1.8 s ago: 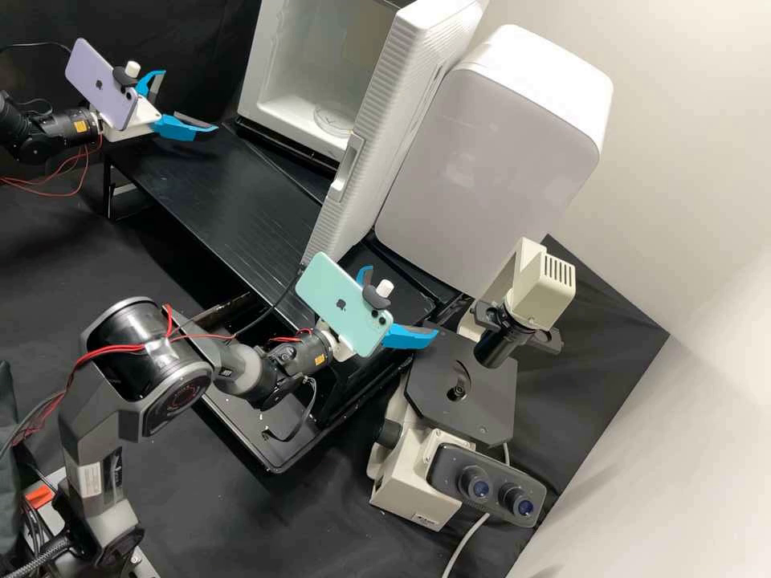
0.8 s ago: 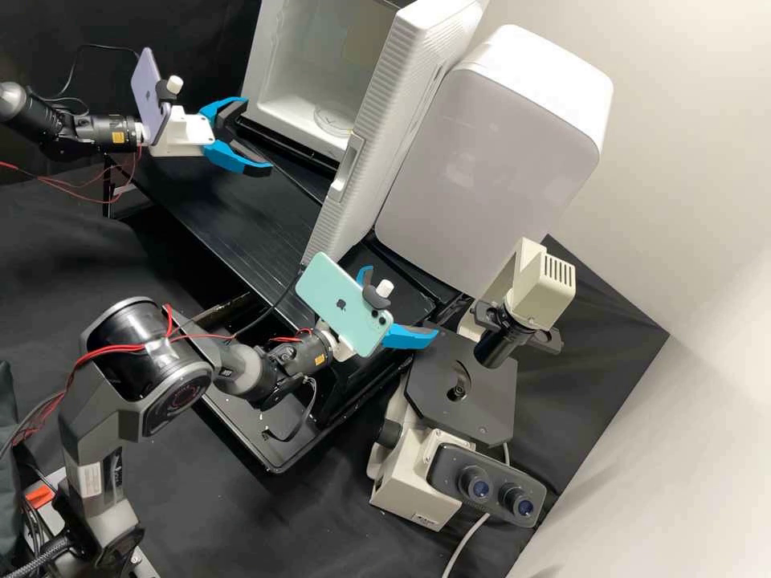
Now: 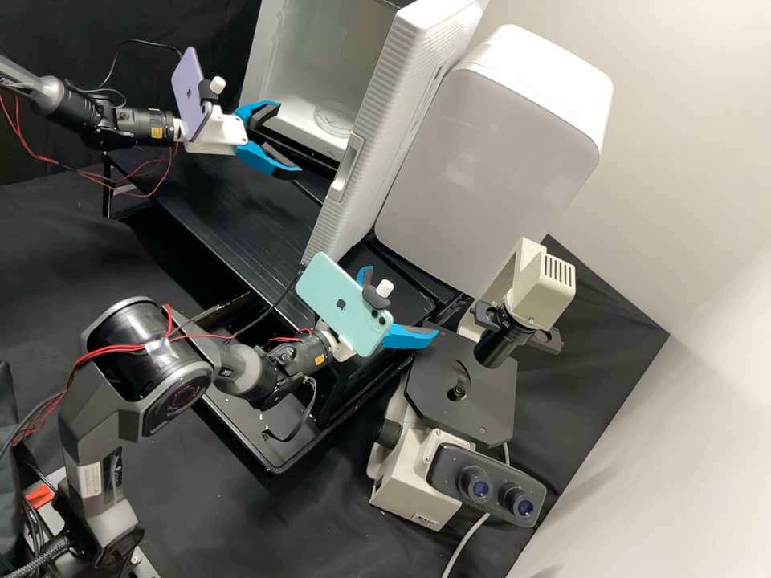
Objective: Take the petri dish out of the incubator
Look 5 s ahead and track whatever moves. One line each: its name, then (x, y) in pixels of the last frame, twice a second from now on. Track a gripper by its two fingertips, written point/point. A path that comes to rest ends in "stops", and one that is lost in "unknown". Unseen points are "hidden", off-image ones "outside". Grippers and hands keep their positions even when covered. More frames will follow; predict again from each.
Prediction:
left gripper: (301, 171)/(281, 104) (315, 147)/(285, 87) (337, 123)/(304, 69) (343, 129)/(307, 77) (343, 138)/(306, 89) (345, 139)/(307, 91) (348, 130)/(307, 84) (343, 122)/(300, 73) (346, 128)/(304, 78) (349, 135)/(308, 84) (350, 134)/(308, 84)

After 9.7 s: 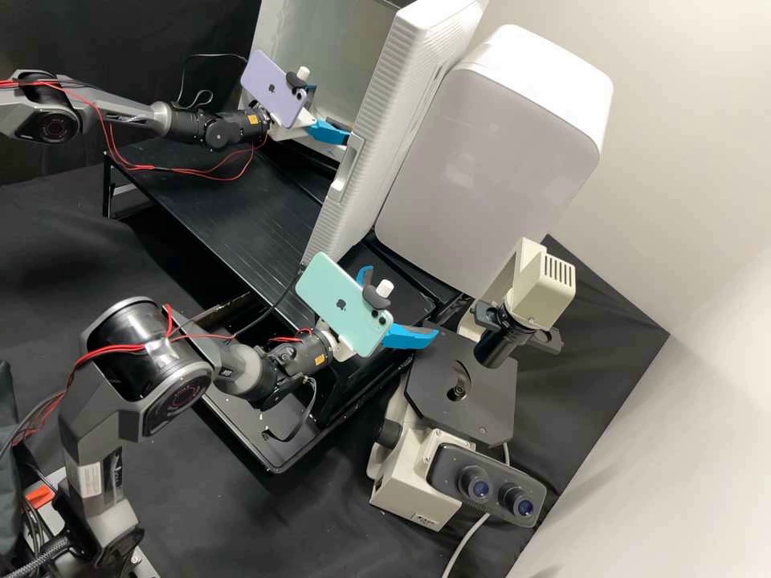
clear petri dish: (335, 120) (335, 120) (336, 120) (337, 119) (337, 118) (334, 116) (316, 124) (277, 144) (258, 157) (247, 176) (235, 184)
left gripper: (358, 136)/(317, 88) (358, 136)/(317, 88) (358, 134)/(322, 90) (358, 133)/(326, 92) (358, 131)/(328, 93) (354, 128)/(324, 93) (336, 138)/(306, 100) (294, 165)/(273, 118) (273, 179)/(258, 128) (259, 198)/(251, 148) (247, 204)/(240, 156)

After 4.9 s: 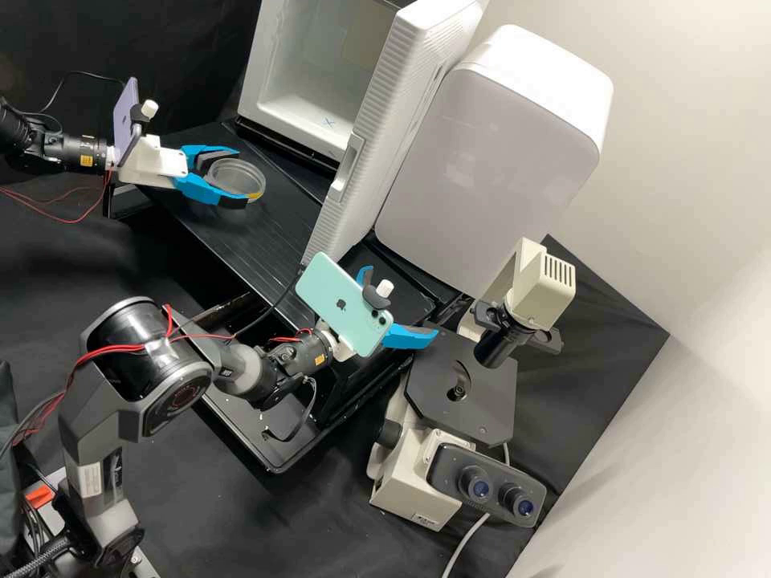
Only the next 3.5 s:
clear petri dish: (236, 181) (233, 199) (235, 205) (246, 206) (254, 212) stops
left gripper: (248, 201)/(240, 152) (242, 218)/(240, 172) (243, 224)/(242, 178) (257, 224)/(254, 178) (264, 231)/(263, 185) (267, 236)/(267, 187) (261, 228)/(257, 167) (258, 212)/(247, 142)

